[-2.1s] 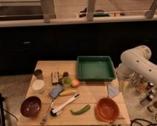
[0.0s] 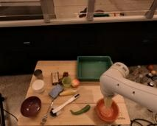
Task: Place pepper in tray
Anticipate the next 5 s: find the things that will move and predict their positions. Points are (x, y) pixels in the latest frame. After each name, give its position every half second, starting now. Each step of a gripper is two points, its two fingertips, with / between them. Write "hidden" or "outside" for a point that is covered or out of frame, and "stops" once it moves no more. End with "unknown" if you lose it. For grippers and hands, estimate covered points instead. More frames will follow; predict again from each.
green chili pepper: (81, 111) (81, 111) (81, 111) (81, 111) (81, 111) (81, 111) (81, 111) (81, 111) (81, 111) (82, 108) (83, 104)
robot's right gripper: (108, 106)/(102, 86) (104, 111)/(98, 90) (102, 113)/(96, 93) (100, 115)/(94, 95) (99, 117)/(94, 97) (97, 119)/(93, 98) (95, 118)/(91, 99) (92, 120)/(88, 100) (89, 122)/(82, 103) (85, 118)/(81, 109) (84, 115)/(83, 112)

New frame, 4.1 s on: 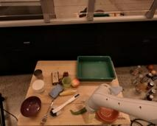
green chili pepper: (81, 111) (82, 107) (83, 103) (84, 100) (85, 96) (86, 92) (87, 89) (88, 85) (88, 82) (89, 81) (89, 79)
robot's right gripper: (88, 122)/(81, 103) (85, 118)/(82, 110) (84, 115)/(83, 112) (87, 111)/(86, 108) (91, 106)/(90, 104) (91, 100)/(90, 98) (90, 94)/(89, 91) (90, 88)/(90, 86) (91, 84)/(90, 81) (91, 80)/(91, 77) (91, 76)/(90, 73)

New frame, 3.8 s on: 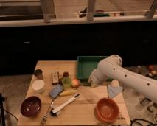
green chili pepper: (88, 83) (89, 81) (89, 80) (89, 78) (89, 76) (89, 75) (90, 73) (90, 72) (90, 70) (90, 69) (91, 67)
robot's right gripper: (91, 86)/(90, 83) (92, 82)/(91, 79) (91, 77)/(91, 75) (90, 73)/(90, 71) (90, 71)/(89, 69) (90, 71)/(90, 69) (90, 70)/(90, 68) (91, 70)/(91, 68) (92, 70)/(91, 68) stops

